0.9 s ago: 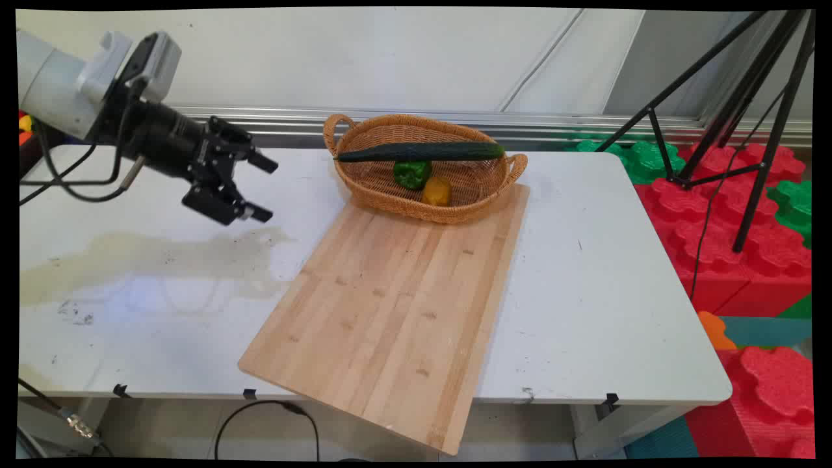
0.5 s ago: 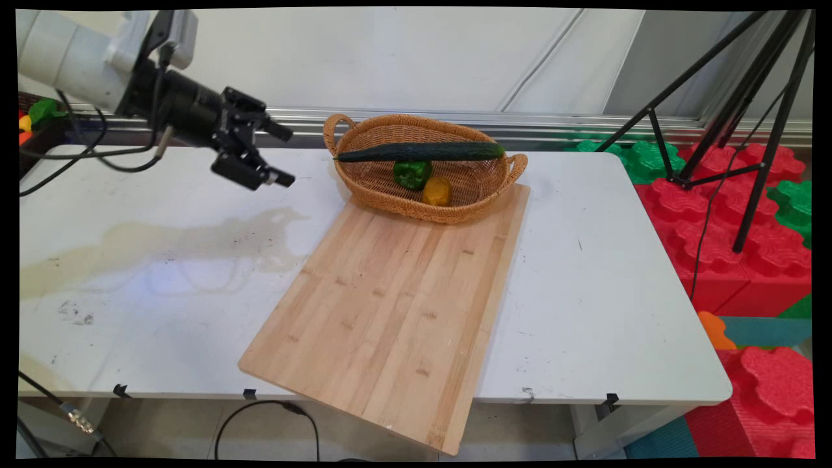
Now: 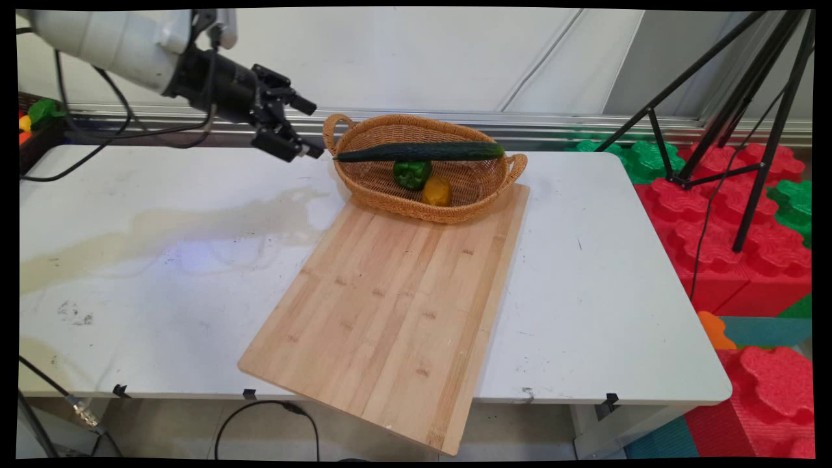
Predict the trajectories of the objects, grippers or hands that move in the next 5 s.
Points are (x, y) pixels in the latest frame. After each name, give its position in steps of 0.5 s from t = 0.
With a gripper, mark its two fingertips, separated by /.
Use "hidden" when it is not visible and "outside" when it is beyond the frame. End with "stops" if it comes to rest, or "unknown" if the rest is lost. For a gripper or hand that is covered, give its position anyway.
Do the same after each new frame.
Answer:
long green cucumber: (420, 152) (420, 152) (420, 152) (420, 152) (420, 152) (420, 152) (419, 149) (417, 141) (413, 125) (401, 127) (388, 130)
black two-finger gripper: (315, 109)/(321, 152) (335, 106)/(343, 147) (353, 116)/(362, 156) (366, 127)/(375, 165) (374, 134)/(382, 171) (381, 142)/(387, 168) (382, 144)/(387, 159) (380, 135)/(386, 151) (372, 123)/(379, 139) (357, 130)/(363, 146) (342, 136)/(348, 153)

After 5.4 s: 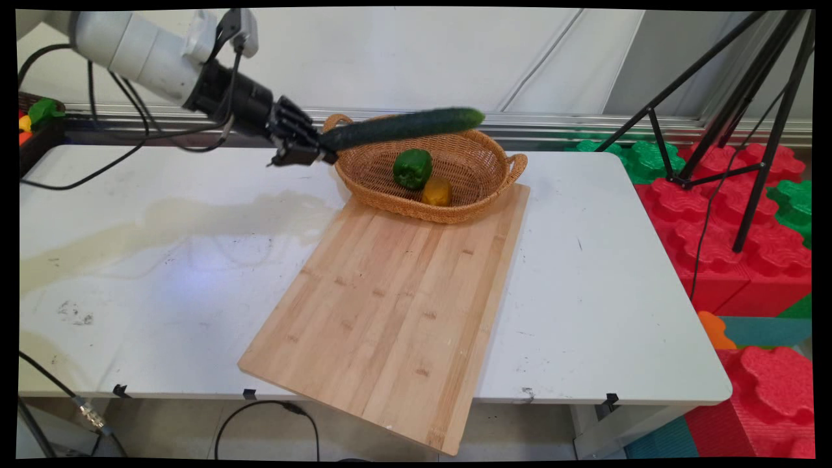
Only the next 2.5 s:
long green cucumber: (378, 131) (372, 179) (369, 220) (373, 248) (379, 263) (381, 273)
black two-finger gripper: (330, 142)/(335, 159) (325, 187)/(329, 204) (323, 228)/(327, 243) (332, 255)/(337, 270) (342, 269)/(345, 285) (348, 278)/(348, 292)

